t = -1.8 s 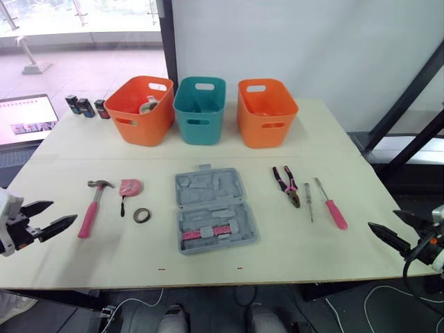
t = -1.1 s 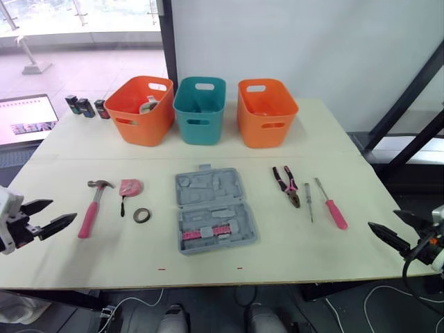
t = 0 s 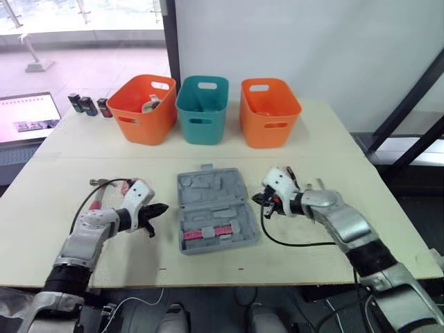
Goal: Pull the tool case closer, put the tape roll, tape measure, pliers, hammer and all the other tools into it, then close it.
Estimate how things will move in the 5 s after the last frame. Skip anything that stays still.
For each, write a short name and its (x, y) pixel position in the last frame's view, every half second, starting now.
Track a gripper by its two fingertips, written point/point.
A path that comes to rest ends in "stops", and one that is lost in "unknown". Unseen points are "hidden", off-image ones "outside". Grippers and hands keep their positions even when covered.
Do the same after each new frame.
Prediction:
grey plastic tool case: (216, 210) (212, 224) (208, 238) (204, 253) (206, 254) (212, 252) (219, 250) stops
black tape roll: hidden hidden hidden (141, 216) (142, 216) (147, 215) (150, 214) (149, 214) (146, 214) (146, 214) (142, 216)
left gripper: (169, 206)/(168, 207) (170, 219)/(168, 220) (170, 231)/(169, 233) (171, 243)/(169, 246) (172, 246)/(170, 249) (178, 246)/(176, 248) (186, 246)/(183, 248) (186, 246)/(184, 248) (156, 243)/(155, 246) (31, 238)/(48, 248) (3, 244)/(26, 253)
right gripper: (253, 197)/(252, 199) (249, 213)/(248, 215) (245, 229)/(244, 231) (241, 245)/(239, 248) (242, 246)/(240, 248) (247, 245)/(246, 248) (255, 245)/(253, 247) (259, 245)/(258, 248) (277, 244)/(276, 247) (370, 220)/(355, 236) (392, 226)/(370, 245)

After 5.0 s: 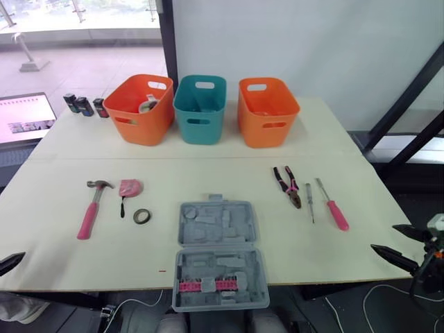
black tape roll: (142, 216) (142, 215) (141, 215) (142, 215) (154, 208) (175, 199) (188, 210) stops
left gripper: (3, 244)/(26, 253) (94, 204)/(113, 222) (125, 207)/(135, 229) (146, 212)/(148, 228) (157, 209)/(157, 212) (178, 201)/(178, 204) (191, 211)/(191, 215) (190, 211)/(190, 215) (191, 204)/(190, 213) (192, 200)/(191, 211) (193, 205)/(193, 215)
right gripper: (392, 226)/(370, 245) (293, 191)/(280, 219) (257, 184)/(248, 212) (236, 179)/(228, 207) stops

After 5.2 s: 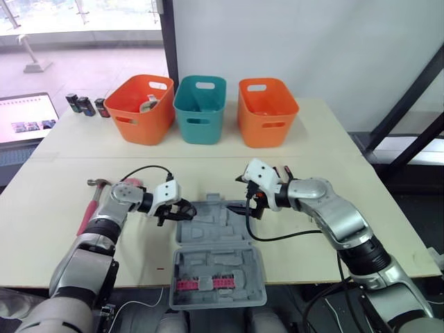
pink tape measure: (131, 187) (131, 187) (131, 187) (131, 187) (129, 188) (137, 185) (137, 185) (139, 185) (133, 195) (148, 246) (147, 250)
left gripper: (194, 207)/(193, 218) (193, 203)/(192, 216) (127, 211)/(135, 227) (53, 222)/(71, 241) (14, 237)/(39, 250) (98, 201)/(123, 203) (113, 194)/(137, 197) (127, 194)/(133, 195) (133, 206)/(137, 207) (145, 264)/(148, 266) (142, 267)/(148, 275)
right gripper: (235, 180)/(226, 207) (236, 180)/(227, 207) (286, 192)/(271, 215) (343, 207)/(322, 225) (377, 219)/(355, 238) (282, 189)/(268, 213) (255, 181)/(243, 208) (259, 179)/(246, 206) (266, 185)/(253, 210) (271, 186)/(258, 212) (273, 186)/(260, 211)

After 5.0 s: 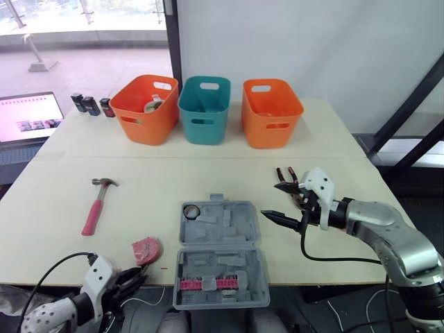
pink tape measure: (147, 250) (148, 250) (148, 250) (148, 247) (145, 244) (198, 216) (216, 221) (223, 218) (228, 217) (252, 231) (276, 245)
left gripper: (142, 267)/(148, 275) (142, 256)/(149, 272) (143, 244)/(150, 268) (145, 236)/(154, 260) (141, 234)/(149, 256) (195, 202)/(198, 233) (213, 206)/(216, 238) (221, 203)/(224, 234) (216, 202)/(220, 233) (196, 215)/(199, 249) (175, 228)/(177, 264)
right gripper: (273, 186)/(260, 211) (275, 186)/(260, 211) (276, 186)/(261, 210) (278, 187)/(262, 210) (275, 182)/(260, 206) (237, 203)/(232, 207) (224, 214)/(234, 222) (224, 212)/(232, 217) (232, 214)/(236, 216) (255, 228)/(260, 230) (278, 241)/(284, 244)

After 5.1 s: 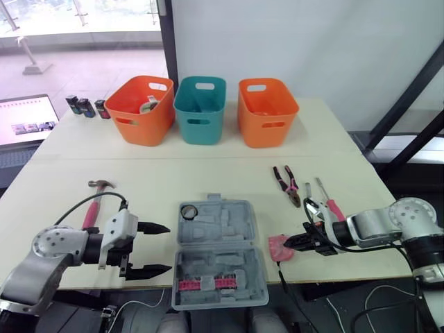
pink tape measure: (281, 248) (283, 248) (284, 248) (286, 249) (284, 249) (275, 237) (245, 201) (241, 210) (240, 212) (238, 213) (236, 210)
left gripper: (171, 230)/(173, 267) (172, 227)/(174, 263) (173, 223)/(175, 259) (173, 224)/(176, 259) (172, 223)/(176, 258) (170, 220)/(175, 254) (164, 210)/(171, 240) (166, 208)/(173, 238) (168, 211)/(175, 241) stops
right gripper: (283, 244)/(289, 246) (285, 240)/(293, 259) (287, 237)/(297, 271) (283, 236)/(292, 268) (281, 235)/(289, 264) (273, 226)/(277, 251) (247, 191)/(248, 214) (243, 200)/(243, 219) (243, 203)/(242, 222) (241, 203)/(240, 223) (239, 200)/(238, 220)

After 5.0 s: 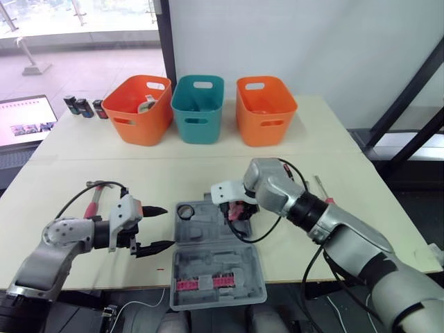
left gripper: (168, 211)/(176, 241) (168, 211)/(176, 241) (169, 211)/(176, 241) (169, 211)/(176, 241) (169, 212)/(176, 243) (170, 213)/(178, 244) (170, 214)/(179, 244) (171, 215)/(180, 245) (172, 215)/(180, 245) (164, 217)/(174, 246) (142, 217)/(155, 243)
right gripper: (239, 200)/(238, 220) (240, 200)/(240, 219) (238, 200)/(238, 220) (237, 198)/(237, 220) (237, 196)/(235, 217) (238, 199)/(236, 213) (238, 202)/(237, 210) (237, 205)/(237, 207) (235, 208)/(234, 210) (246, 202)/(245, 206) (282, 182)/(277, 188)

